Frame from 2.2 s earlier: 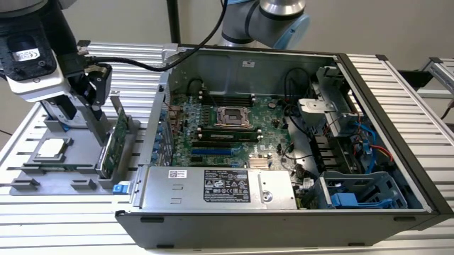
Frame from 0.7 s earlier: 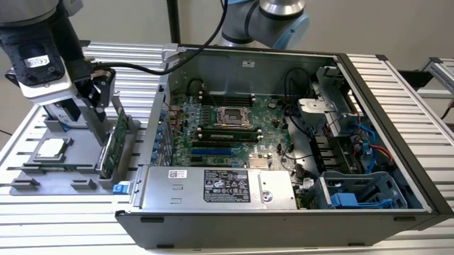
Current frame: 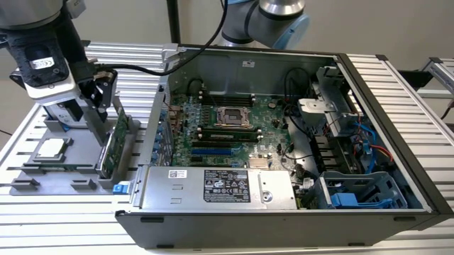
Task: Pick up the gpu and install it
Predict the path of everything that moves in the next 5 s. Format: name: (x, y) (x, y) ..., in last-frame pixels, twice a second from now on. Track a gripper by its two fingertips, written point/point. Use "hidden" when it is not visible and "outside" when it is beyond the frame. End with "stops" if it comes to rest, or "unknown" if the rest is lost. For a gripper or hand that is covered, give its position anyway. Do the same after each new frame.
gripper: (116, 114)/(64, 112) (117, 114)/(66, 111) (118, 113)/(68, 111) (119, 114)/(69, 112) (120, 115)/(70, 113) (120, 116)/(71, 114) (121, 117)/(73, 115) (122, 118)/(74, 116) (123, 119)/(76, 117) (124, 120)/(78, 118) (126, 121)/(80, 119)

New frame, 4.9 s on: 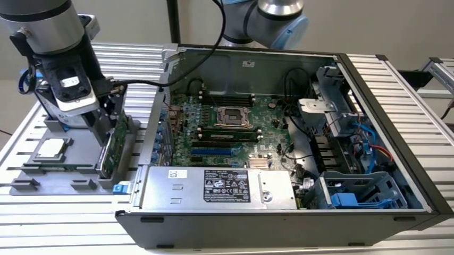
gripper: (125, 120)/(80, 118) (127, 122)/(82, 120) (128, 124)/(83, 123) (129, 127)/(85, 125) (130, 129)/(87, 127) (130, 129)/(87, 128) (131, 130)/(87, 128) (131, 131)/(88, 129) (132, 133)/(89, 131) stops

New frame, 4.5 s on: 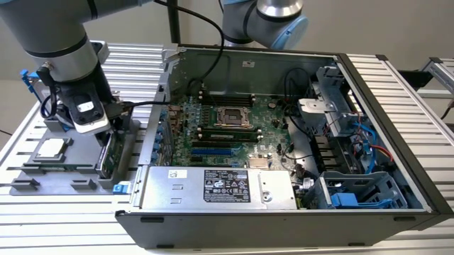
gripper: (132, 134)/(90, 132) (133, 136)/(91, 134) (133, 137)/(92, 135) (133, 138)/(92, 136) (133, 138)/(92, 136) (120, 140)/(109, 139) (115, 141)/(115, 141) stops

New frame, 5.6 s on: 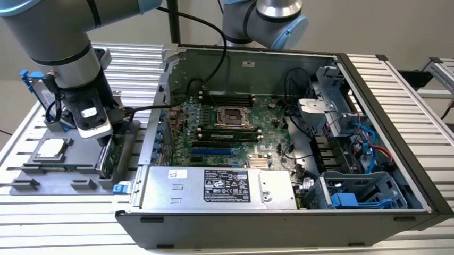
green graphics card: (114, 145) (114, 145) (113, 144) (113, 144) (112, 143) (111, 142) (110, 141) (110, 140) (109, 139) stops
gripper: (115, 141)/(115, 141) (115, 141)/(115, 141) (115, 140)/(115, 140) (114, 138)/(114, 138) (114, 137)/(114, 137) (113, 135)/(113, 135) (113, 134)/(113, 134) (112, 133)/(112, 133) stops

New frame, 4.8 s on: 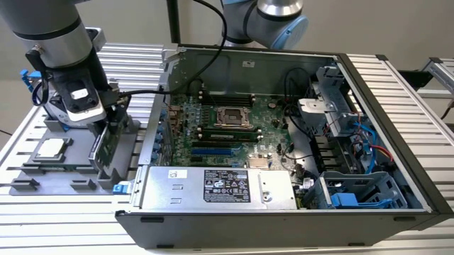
green graphics card: (108, 137) (108, 137) (108, 136) (107, 136) (106, 135) (105, 134) (105, 132) (104, 131) (103, 130) stops
gripper: (111, 130)/(111, 130) (111, 129)/(111, 129) (110, 129)/(110, 129) (110, 128)/(110, 128) (109, 126)/(109, 126) (108, 125)/(108, 125) (108, 123)/(108, 123) (107, 122)/(107, 122) (106, 120)/(106, 120) stops

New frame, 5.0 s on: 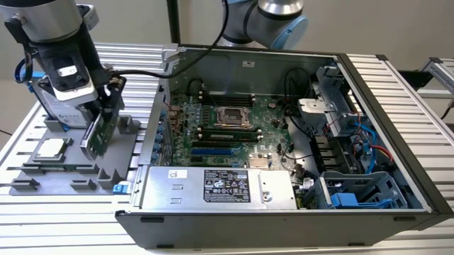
gripper: (105, 117)/(105, 117) (104, 116)/(104, 116) (103, 114)/(103, 114) (103, 113)/(103, 113) (102, 112)/(102, 112) stops

